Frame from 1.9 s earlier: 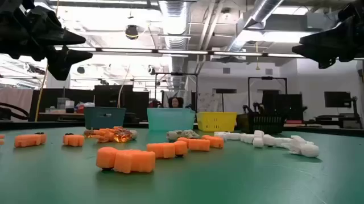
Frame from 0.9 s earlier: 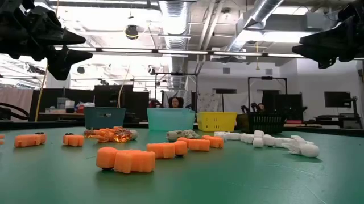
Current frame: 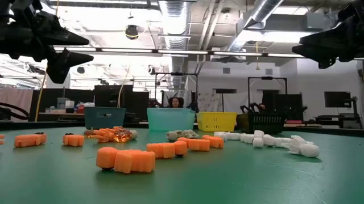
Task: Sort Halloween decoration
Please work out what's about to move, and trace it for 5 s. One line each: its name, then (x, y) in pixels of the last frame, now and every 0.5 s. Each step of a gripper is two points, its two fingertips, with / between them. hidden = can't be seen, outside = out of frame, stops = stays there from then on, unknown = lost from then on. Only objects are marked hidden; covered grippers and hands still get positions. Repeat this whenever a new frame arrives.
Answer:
dark teal basket: (105, 118) (105, 118) (105, 118) (105, 118) (106, 118) (118, 119) (128, 119) stops
robot's left gripper: (93, 57)/(90, 44) (95, 57)/(95, 42) (93, 53)/(94, 36) (58, 103)/(65, 101) (80, 120)/(80, 120) (105, 123)/(105, 123) (119, 110)/(119, 110) (143, 59)/(143, 59) outside outside (129, 14)/outside
robot's right gripper: (298, 45)/(292, 52) (298, 44)/(292, 52) (295, 26)/(291, 43) (293, 28)/(290, 45) (293, 28)/(290, 45) (294, 26)/(290, 43) (292, 28)/(289, 44) (293, 19)/(288, 36) (261, 37)/(261, 48) (226, 71)/(223, 75) (229, 122)/(222, 121)

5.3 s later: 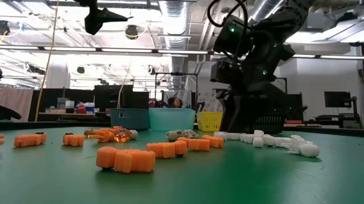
small white figure: (222, 135) (222, 135) (210, 120) (198, 105) (185, 97) hidden hidden hidden hidden hidden hidden
robot's left gripper: (128, 20)/outside (124, 29)/(129, 11) (123, 32)/(129, 15) (120, 36)/(127, 20) (116, 42)/(124, 27) (115, 44)/(123, 30) (117, 41)/(123, 25) stops
robot's right gripper: (227, 141)/(220, 138) (222, 141)/(221, 140) (202, 96)/(202, 96) (203, 87)/(203, 87) (183, 99)/(183, 99) (173, 93)/(178, 94) (168, 46)/(166, 53) (168, 62)/(163, 69) (126, 76)/(122, 81) (114, 107)/(111, 107) (112, 132)/(110, 130)

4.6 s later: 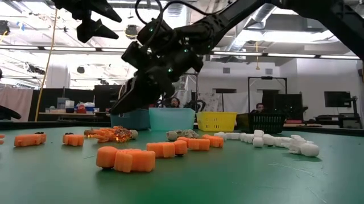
translucent amber pumpkin: (118, 130) (118, 130) (119, 127) (125, 110) (130, 93) (134, 79) hidden hidden hidden hidden hidden
robot's left gripper: (118, 38)/(122, 23) (117, 39)/(121, 24) (117, 39)/(121, 24) (119, 37)/(123, 22) (119, 21)/(121, 4) (115, 15)/outside (115, 16)/outside (113, 13)/outside (113, 13)/outside (112, 15)/outside (111, 19)/(113, 3)
robot's right gripper: (112, 111)/(110, 111) (113, 135)/(112, 134) (122, 146)/(121, 145) (122, 133)/(122, 133) (122, 87)/(122, 87) (125, 82)/(126, 82) (126, 86)/(130, 87) (106, 64)/(108, 69) (91, 83)/(93, 83) (88, 122)/(92, 121) (91, 140)/(95, 137)

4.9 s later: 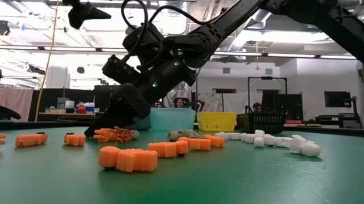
translucent amber pumpkin: hidden hidden (92, 108) (108, 100) (123, 93) hidden hidden hidden hidden hidden hidden
robot's left gripper: (111, 17)/(113, 1) (111, 19)/(113, 3) (111, 18)/(113, 2) (111, 18)/(113, 1) (111, 18)/(113, 1) (111, 18)/(113, 2) (111, 17)/outside (110, 8)/outside (110, 10)/outside (110, 15)/outside (109, 16)/outside
robot's right gripper: (91, 139)/(95, 137) (94, 141)/(96, 139) (88, 120)/(91, 120) (106, 93)/(109, 93) (133, 98)/(136, 99) (127, 93)/(132, 94) (141, 55)/(142, 61) (177, 55)/(174, 72) (126, 92)/(134, 103) (128, 108)/(136, 111) (113, 118)/(123, 119)

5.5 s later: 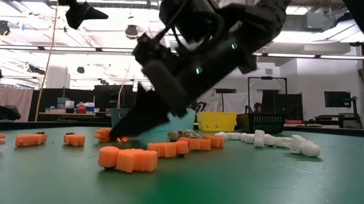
translucent amber pumpkin: (122, 135) (121, 137) (122, 131) (126, 101) (127, 72) hidden hidden hidden hidden hidden hidden
robot's right gripper: (111, 135)/(121, 134) (116, 141)/(124, 140) (118, 136)/(122, 137) (120, 97)/(123, 99) (129, 75)/(132, 75) (141, 78)/(144, 79) (139, 78)/(145, 80) (154, 57)/(157, 62) (164, 84)/(165, 88) (155, 117)/(157, 119) (164, 139)/(166, 139)

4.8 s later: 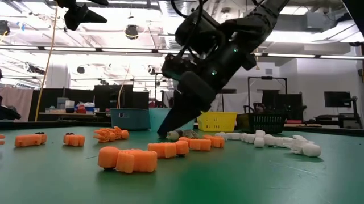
small grey figure: (163, 134) (163, 134) (166, 113) (176, 92) hidden hidden hidden hidden hidden hidden hidden
robot's right gripper: (159, 134)/(161, 134) (165, 140)/(166, 140) (163, 117)/(164, 117) (192, 80)/(193, 81) (208, 100)/(209, 100) (215, 109)/(218, 108) (204, 83)/(209, 85) (192, 67)/(193, 72) (192, 125)/(193, 124) (193, 138)/(193, 137) (193, 138)/(193, 137)

